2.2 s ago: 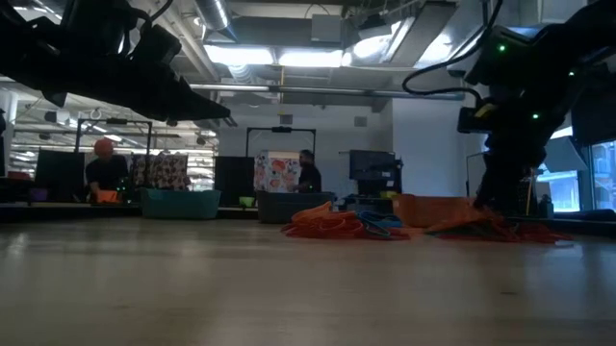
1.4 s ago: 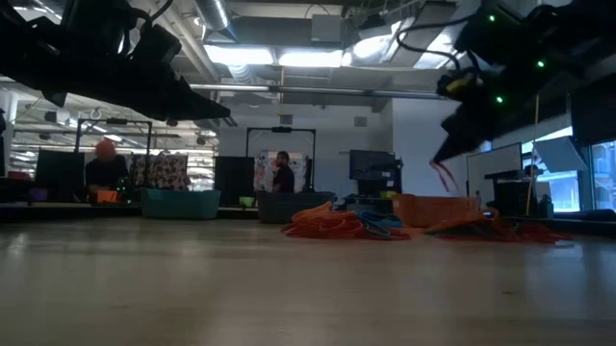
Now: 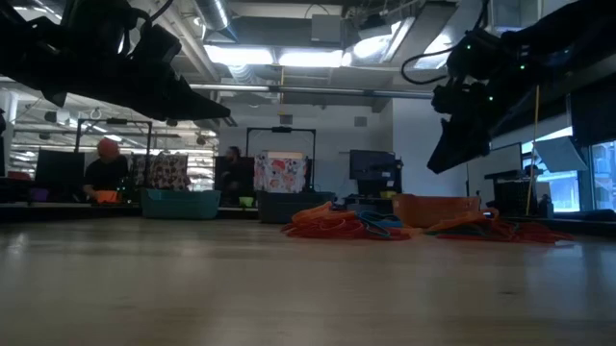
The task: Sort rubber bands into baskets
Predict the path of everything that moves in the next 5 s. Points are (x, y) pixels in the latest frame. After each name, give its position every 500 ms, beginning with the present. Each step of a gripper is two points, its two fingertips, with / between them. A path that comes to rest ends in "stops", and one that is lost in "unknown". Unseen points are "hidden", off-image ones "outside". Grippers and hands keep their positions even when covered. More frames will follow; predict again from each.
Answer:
orange rubber band: (450, 224) (450, 224) (450, 228) (450, 228) (450, 224) (450, 226) (446, 211) (441, 192) (423, 199) (408, 216) (406, 223)
orange rubber band: (462, 220) (462, 220) (464, 224) (464, 224) (462, 220) (463, 223) (456, 212) (450, 195) (431, 202) (415, 220) (412, 225)
orange rubber band: (478, 217) (478, 217) (478, 217) (478, 217) (478, 217) (478, 217) (469, 211) (462, 200) (444, 207) (431, 222) (430, 226)
robot's right gripper: (428, 166)/(433, 171) (456, 169)/(450, 176) (464, 226)/(456, 223) (448, 229)/(448, 228) (443, 209)/(443, 209) (455, 231)/(451, 227) (445, 215)/(444, 214) (435, 178)/(435, 177) (420, 192)/(420, 191) (395, 214)/(395, 213) (385, 201)/(388, 196)

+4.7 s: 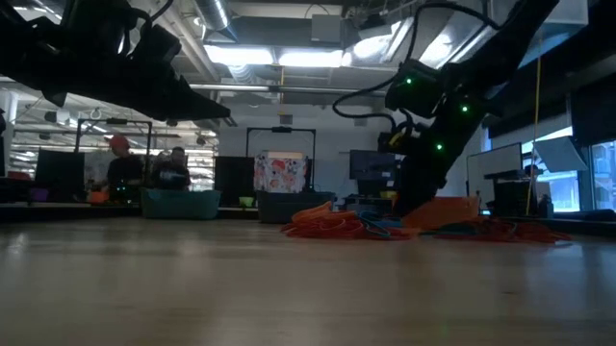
orange rubber band: (406, 221) (406, 223) (406, 223) (406, 220) (405, 214) (404, 208) (413, 200) (428, 190) hidden hidden hidden
robot's right gripper: (392, 219)/(394, 215) (394, 215)/(397, 210) (403, 220)/(406, 215) (401, 225)/(401, 225) (401, 225)/(402, 225) (397, 208)/(397, 207) (417, 168)/(417, 168) (426, 182)/(432, 179) (396, 176)/(404, 174) (393, 217)/(399, 212) (399, 227)/(402, 225)

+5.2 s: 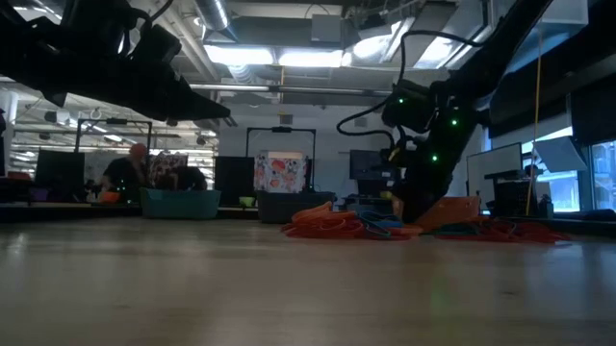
orange rubber band: (412, 225) (410, 192) (423, 170) hidden hidden hidden hidden hidden hidden hidden hidden
orange rubber band: (430, 226) (430, 226) (430, 226) (430, 226) (430, 226) (430, 226) (430, 226) (430, 224) (433, 199) (437, 174) hidden
robot's right gripper: (404, 224)/(404, 224) (403, 188)/(403, 188) (429, 146)/(430, 146) (429, 168)/(436, 164) (425, 170)/(425, 172) (426, 199)/(423, 198) (427, 231)/(426, 225) (423, 222)/(423, 221) (423, 181)/(423, 181) (429, 144)/(429, 143) (432, 168)/(438, 164)

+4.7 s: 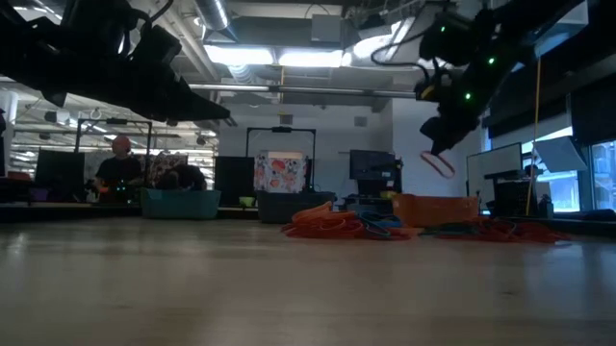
orange rubber band: (475, 221) (475, 221) (475, 221) (471, 216) (466, 209) (439, 179) hidden hidden hidden hidden hidden
robot's right gripper: (433, 154)/(434, 154) (433, 171)/(439, 169) (461, 192)/(467, 191) (474, 221)/(477, 217) (463, 200)/(463, 200) (432, 170)/(433, 169) (429, 180)/(437, 175) (397, 170)/(403, 167) (340, 146)/(343, 149) (324, 191)/(327, 189) (323, 201)/(327, 198)

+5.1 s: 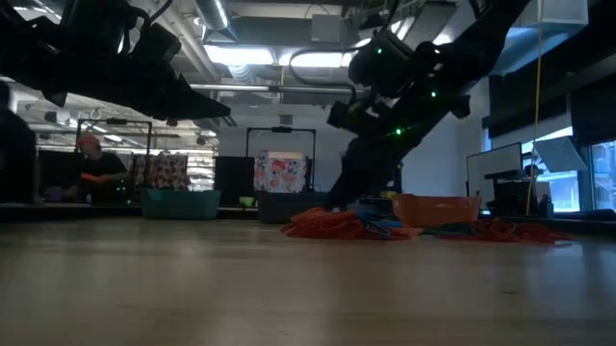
clump of orange rubber bands: (317, 215) (319, 213) (318, 214) (314, 216) (312, 216) (311, 218) (324, 204) (345, 196) (363, 202) (358, 215) (358, 215)
robot's right gripper: (325, 207)/(328, 204) (327, 199)/(327, 198) (338, 209)/(341, 207) (327, 211)/(329, 206) (324, 211)/(326, 205) (316, 221)/(317, 216) (318, 212)/(318, 211) (342, 182)/(342, 182) (364, 189)/(364, 188) (420, 213)/(421, 206) (413, 232)/(415, 228)

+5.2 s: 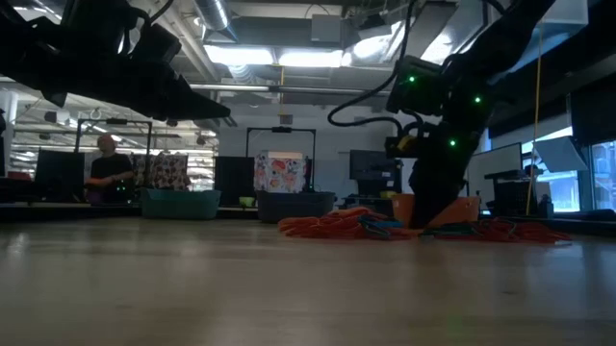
orange rubber band: (407, 231) (407, 231) (407, 231) (406, 227) (403, 211) (413, 186) (425, 180) hidden hidden hidden hidden
robot's right gripper: (414, 233)/(415, 229) (412, 218)/(414, 217) (416, 227)/(418, 225) (414, 235)/(415, 233) (413, 201)/(414, 200) (417, 173)/(418, 172) (433, 157)/(434, 156) (428, 181)/(437, 174) (371, 162)/(378, 162) (367, 200)/(370, 194) (366, 216)/(368, 211)

